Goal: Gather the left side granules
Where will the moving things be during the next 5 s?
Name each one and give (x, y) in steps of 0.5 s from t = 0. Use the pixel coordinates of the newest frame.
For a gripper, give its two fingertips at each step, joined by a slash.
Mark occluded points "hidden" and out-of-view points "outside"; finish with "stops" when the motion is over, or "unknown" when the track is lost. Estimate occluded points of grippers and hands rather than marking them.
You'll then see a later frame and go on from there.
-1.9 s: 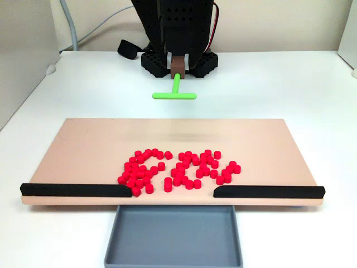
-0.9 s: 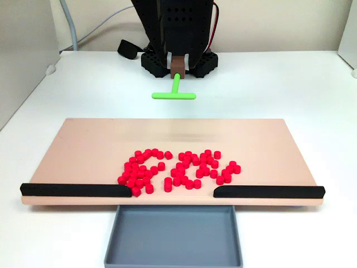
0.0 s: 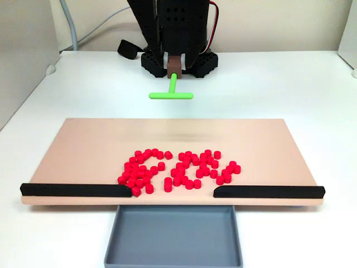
green T-shaped pusher with brown handle: (173, 80) (181, 82) (229, 95) (266, 105) (277, 121) (286, 125) (287, 141) (281, 151) (274, 161) (274, 164) (273, 166)
gripper: (165, 68)/(177, 68) (178, 68)/(190, 69) (235, 78)/(246, 81) (278, 90)/(288, 94) (298, 110)/(305, 116) (311, 115)/(315, 121) (309, 130)/(315, 137) (303, 141)/(308, 148) (297, 150)/(302, 158) (297, 154)/(302, 162) (295, 158)/(299, 166)

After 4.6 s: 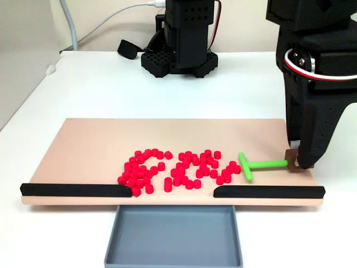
green T-shaped pusher with brown handle: (274, 164) (272, 166) (272, 166) (268, 167) (262, 168) (256, 169) (250, 169) (245, 170) (240, 171) (236, 172) (234, 172)
cluster of red granules: (200, 169) (200, 169) (200, 169) (199, 169) (198, 169) (197, 169) (195, 169) (193, 170) (190, 170) stops
gripper: (297, 154)/(302, 162) (295, 158)/(299, 166) (294, 160)/(298, 168) (288, 162)/(291, 170) (283, 163)/(286, 171) (276, 163)/(279, 172) (269, 164)/(271, 173) (265, 165)/(267, 173) (261, 165)/(263, 174) (256, 166)/(259, 175) (256, 165)/(258, 174)

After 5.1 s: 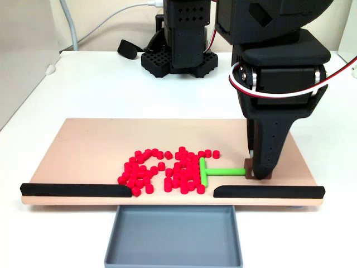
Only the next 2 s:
green T-shaped pusher with brown handle: (234, 172) (246, 133) (187, 97) (177, 93) (168, 89)
gripper: (256, 165)/(259, 174) (270, 127)/(274, 134) (198, 83)/(209, 87) (155, 73)/(168, 73) (160, 78)/(173, 78)

